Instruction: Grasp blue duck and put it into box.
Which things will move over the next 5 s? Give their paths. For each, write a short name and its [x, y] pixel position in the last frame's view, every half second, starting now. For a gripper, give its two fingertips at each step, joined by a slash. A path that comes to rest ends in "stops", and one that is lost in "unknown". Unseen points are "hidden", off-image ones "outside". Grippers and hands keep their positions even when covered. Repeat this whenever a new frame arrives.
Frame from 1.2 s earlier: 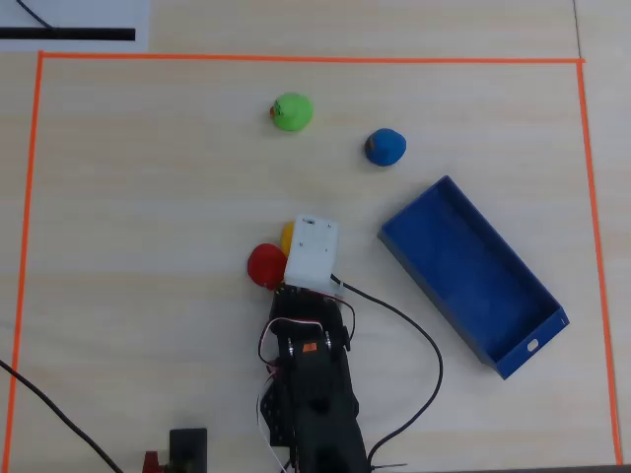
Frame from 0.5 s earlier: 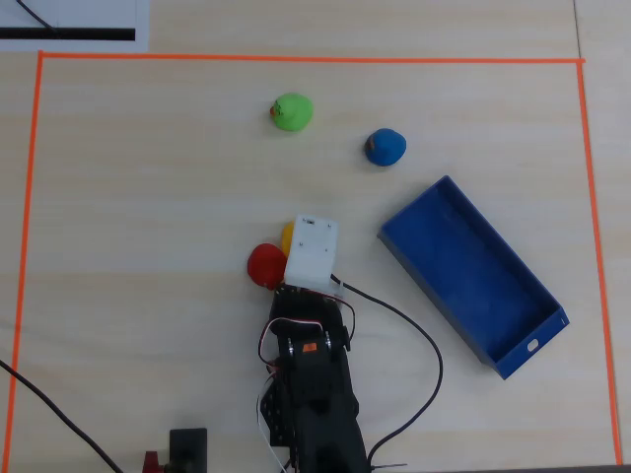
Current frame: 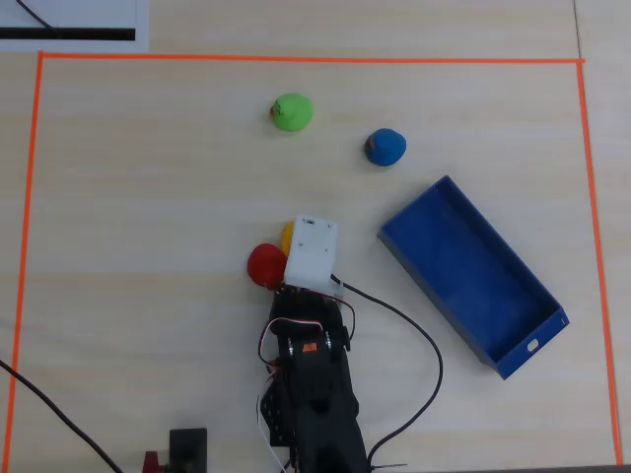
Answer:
gripper: [299, 291]/[292, 290] [298, 292]/[296, 292] [309, 285]/[309, 285] [308, 225]/[308, 225] [309, 156]/[309, 156] [354, 103]/[354, 103] [335, 69]/[335, 69] [401, 68]/[401, 68] [502, 141]/[481, 122] [430, 132]/[385, 99] [442, 136]/[401, 102]

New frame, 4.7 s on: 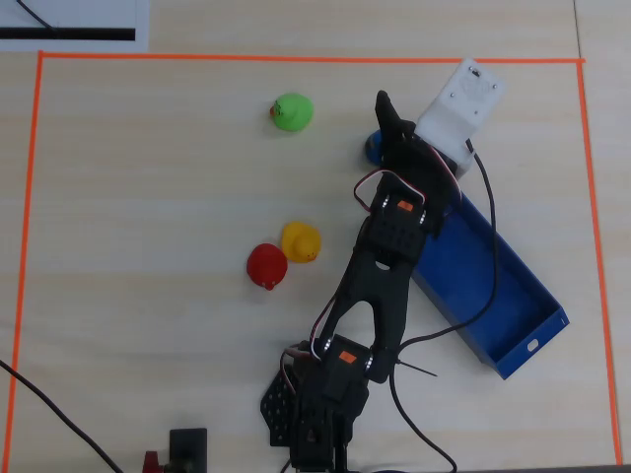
blue duck: [385, 147] [385, 147] [385, 147] [389, 147] [396, 149] hidden hidden hidden [466, 266] stops
gripper: [436, 126]/[392, 92] [438, 139]/[397, 107] [411, 152]/[372, 123] [408, 152]/[379, 131] [400, 148]/[395, 144] [497, 210]/[494, 204] [484, 283]/[480, 277] [494, 249]/[471, 212] [352, 221]/[352, 221] [307, 253]/[307, 253] [316, 274]/[316, 274]

